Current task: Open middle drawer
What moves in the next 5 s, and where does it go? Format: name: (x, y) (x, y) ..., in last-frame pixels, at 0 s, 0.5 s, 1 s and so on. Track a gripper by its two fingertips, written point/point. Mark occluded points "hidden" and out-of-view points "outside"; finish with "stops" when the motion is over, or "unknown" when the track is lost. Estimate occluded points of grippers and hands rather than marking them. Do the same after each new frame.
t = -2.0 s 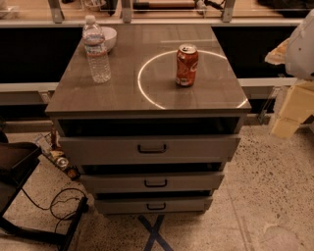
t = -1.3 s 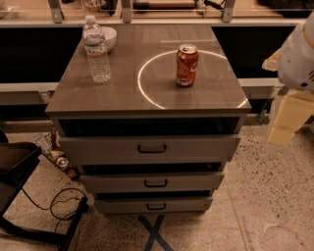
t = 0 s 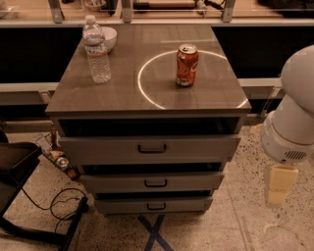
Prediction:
robot gripper: (252, 129)/(275, 203) (235, 150)/(252, 220) (219, 170)/(230, 236) (210, 174)/(220, 239) (198, 176)/(206, 238) (185, 179)/(191, 235) (172, 180)/(179, 233) (163, 181)/(170, 233) (158, 182)/(163, 232) (155, 183)/(160, 232) (155, 183)/(160, 232)

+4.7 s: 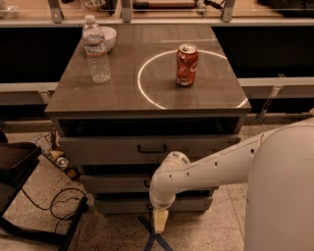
gray drawer with black handle: (152, 177) (152, 177) (152, 177) (152, 180) (153, 187) (153, 187) (153, 188) (153, 190) (153, 192) (153, 193) (153, 194)
robot gripper: (154, 183)/(159, 232) (156, 182)/(160, 231) (157, 182)/(161, 228) (157, 185)/(161, 220) (158, 195)/(159, 205) (158, 196)/(159, 202) (158, 198)/(159, 204) (158, 201)/(159, 206) (158, 205)/(159, 210) (158, 208)/(159, 213) (157, 209)/(159, 215)

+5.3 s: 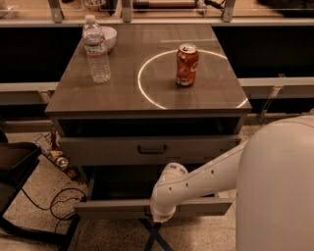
robot gripper: (157, 210)/(158, 216) (157, 213)/(158, 219) (158, 212)/(159, 220) (166, 210)/(168, 219) (178, 206)/(180, 216) (182, 202)/(184, 212) (184, 199)/(186, 207) (186, 196)/(188, 204) (186, 195)/(188, 203) (185, 194)/(187, 202) (184, 193)/(186, 201)

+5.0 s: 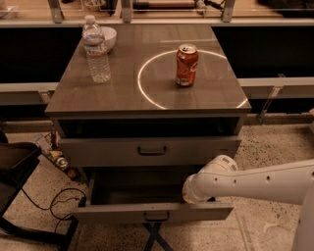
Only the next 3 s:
gray drawer with black handle: (153, 198) (153, 199) (153, 202) (154, 207) (154, 211) (154, 214) (154, 214)
robot gripper: (184, 193)/(186, 201) (184, 196)/(186, 204) (184, 202)/(186, 209) (184, 210)/(187, 217) (184, 218)/(187, 225) (184, 224)/(187, 230) (184, 224)/(187, 230)

